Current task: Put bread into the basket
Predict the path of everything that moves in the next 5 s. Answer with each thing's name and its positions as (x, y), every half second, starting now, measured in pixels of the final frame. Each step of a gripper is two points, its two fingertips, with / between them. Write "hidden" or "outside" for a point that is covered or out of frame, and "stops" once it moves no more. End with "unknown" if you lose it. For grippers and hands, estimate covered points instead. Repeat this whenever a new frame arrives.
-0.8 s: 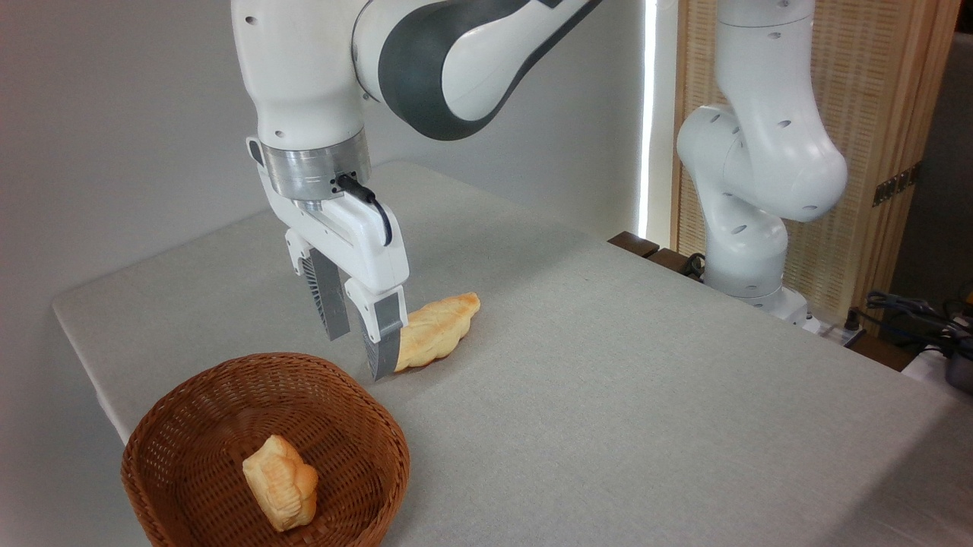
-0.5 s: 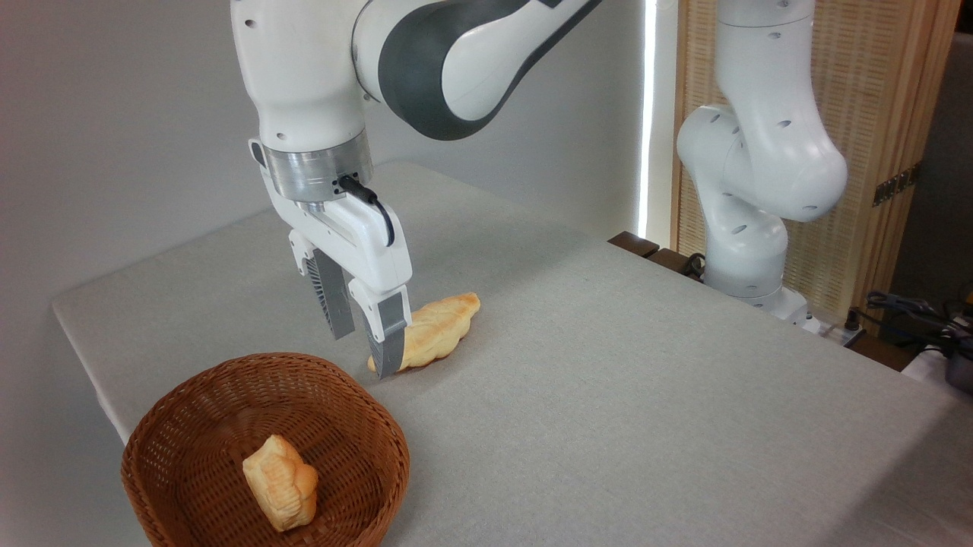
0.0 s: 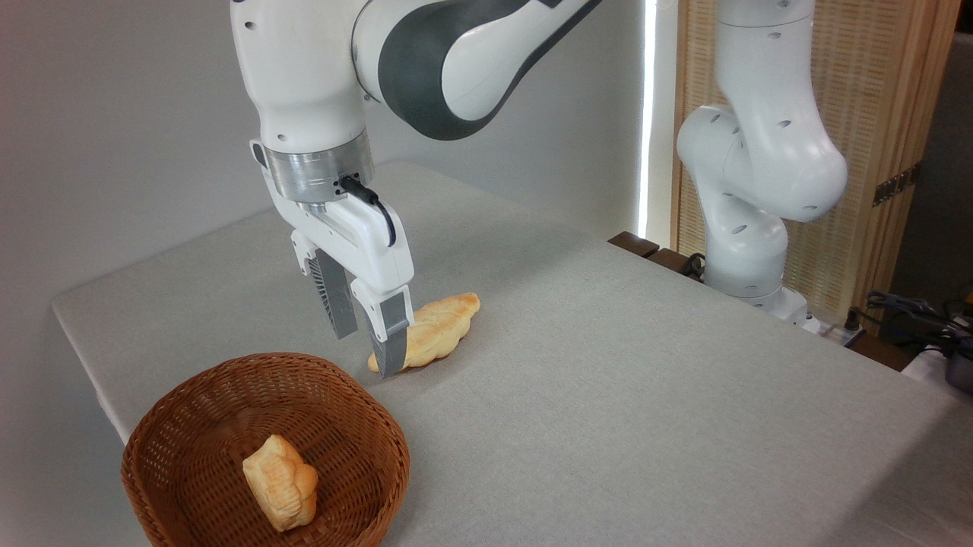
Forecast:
robot gripper: (344, 337)/(388, 377) (344, 337)/(388, 377) (344, 337)/(388, 377) (344, 337)/(388, 377) (347, 335)/(392, 375) (359, 331)/(403, 370) (387, 324)/(428, 358) (393, 319)/(431, 352) (395, 330)/(432, 360) (399, 332)/(429, 359) (402, 335)/(425, 355)

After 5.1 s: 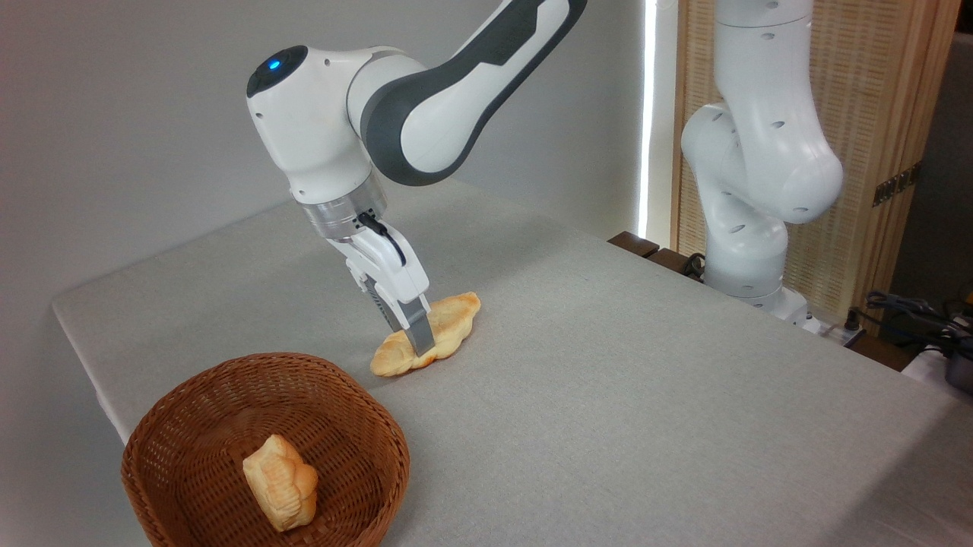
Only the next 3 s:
long braided bread loaf: (427, 336) (394, 324) (300, 337) (253, 357) (240, 394) (228, 431) (220, 453)
robot gripper: (403, 336)/(424, 354) (371, 316)/(392, 334) (279, 326)/(300, 348) (242, 337)/(271, 365) (280, 333)/(316, 365) (319, 329)/(362, 366) (342, 327)/(389, 366)

